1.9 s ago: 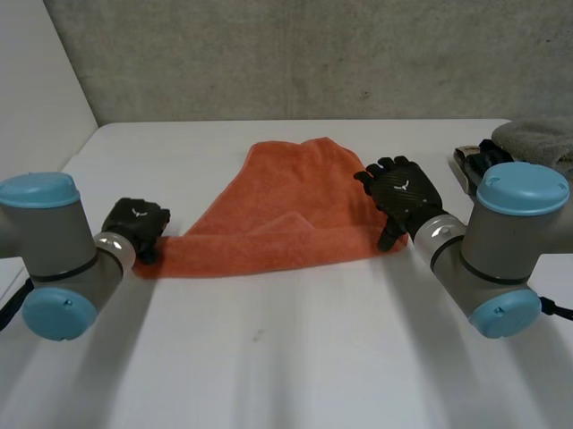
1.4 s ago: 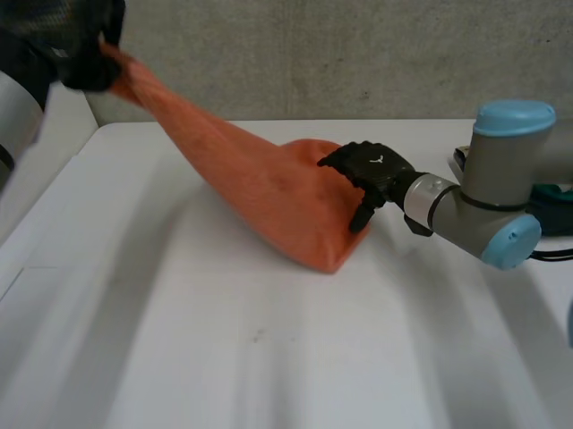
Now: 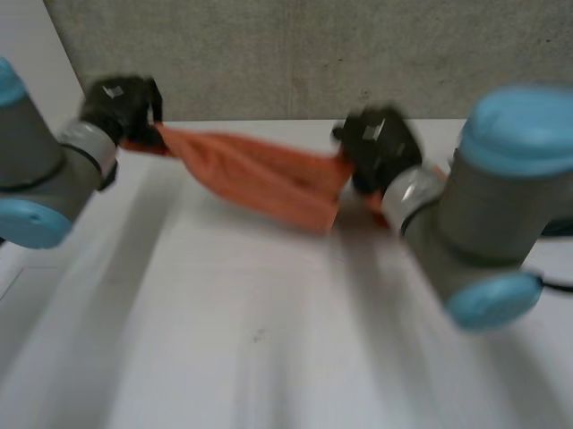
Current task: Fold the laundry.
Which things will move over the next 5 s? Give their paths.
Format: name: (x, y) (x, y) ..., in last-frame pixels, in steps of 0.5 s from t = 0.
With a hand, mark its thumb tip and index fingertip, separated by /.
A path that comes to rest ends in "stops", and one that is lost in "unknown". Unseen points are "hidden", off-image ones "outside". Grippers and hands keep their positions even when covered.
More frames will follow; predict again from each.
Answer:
orange towel: (279, 182) (329, 256) (329, 256) (337, 253) (315, 237) (293, 220) (298, 186) (317, 138) (276, 201) (250, 238) (257, 186)
left black-gloved robot hand: (158, 143)/(159, 125) (154, 214)/(172, 146) (180, 229)/(198, 170) (223, 248)/(236, 229) (205, 244)/(224, 201) (188, 239)/(212, 173) (189, 159)/(208, 97) (213, 100)/(223, 67) (215, 212)/(231, 162) (205, 238)/(239, 182) (168, 137)/(198, 101)
right black-gloved robot hand: (360, 185)/(345, 159) (363, 242)/(332, 163) (424, 262)/(375, 206) (411, 226)/(387, 204) (405, 218)/(384, 194) (400, 210)/(381, 183) (405, 132)/(388, 105) (417, 64)/(403, 34) (382, 181)/(363, 153) (361, 242)/(334, 210) (367, 173)/(344, 141)

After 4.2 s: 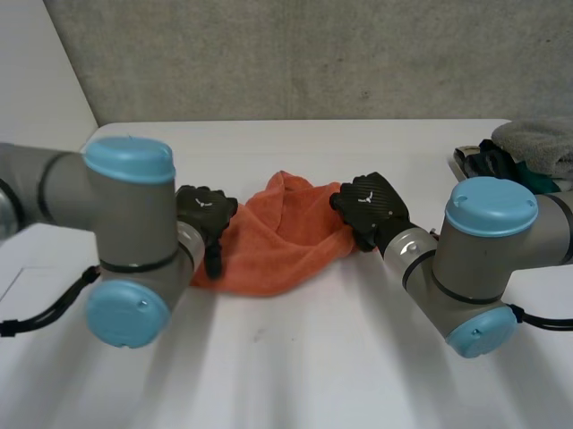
orange towel: (253, 238) (247, 238) (264, 152) (261, 138) (221, 188) (203, 161) (234, 115) (265, 68) (288, 77) (300, 169) (304, 205)
left black-gloved robot hand: (214, 274)/(234, 213) (199, 214)/(242, 161) (147, 85)/(169, 60) (124, 94)/(134, 80) (125, 188)/(138, 160) (110, 119)/(124, 87) (108, 85)/(120, 55) (107, 50)/(115, 23) (111, 71)/(120, 47) (125, 175)/(139, 155) (128, 216)/(144, 196)
right black-gloved robot hand: (364, 247)/(341, 219) (360, 240)/(329, 204) (371, 128)/(355, 100) (367, 125)/(355, 98) (338, 231)/(320, 184) (336, 218)/(321, 153) (378, 145)/(367, 95) (420, 72)/(413, 37) (446, 73)/(433, 44) (448, 186)/(413, 150) (438, 223)/(398, 189)

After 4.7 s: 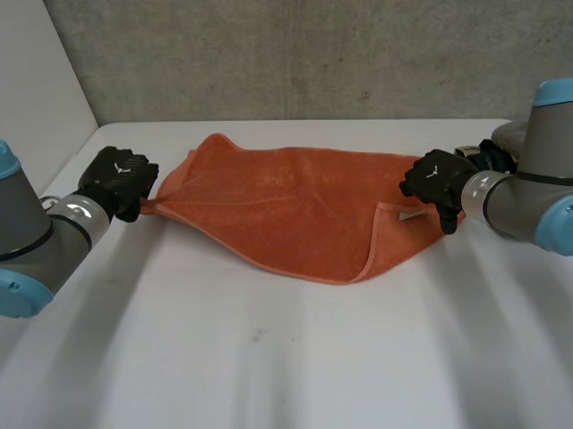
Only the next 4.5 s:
orange towel: (304, 206) (304, 205) (304, 204) (307, 209) (310, 215) (311, 216) (308, 205) (300, 160) (293, 115) (286, 79)
left black-gloved robot hand: (131, 217)/(147, 198) (126, 214)/(142, 195) (122, 212)/(137, 192) (121, 221)/(138, 203) (121, 230)/(138, 213) (122, 223)/(138, 207) (116, 195)/(130, 181) (83, 125)/(97, 116) (49, 56)/(63, 52) (22, 0)/(36, 0)
right black-gloved robot hand: (449, 231)/(405, 192) (430, 218)/(394, 188) (412, 206)/(383, 183) (436, 235)/(407, 209) (460, 264)/(430, 235) (467, 286)/(443, 251) (469, 279)/(453, 240) (493, 180)/(478, 154) (516, 80)/(504, 69) (534, 0)/(525, 0)

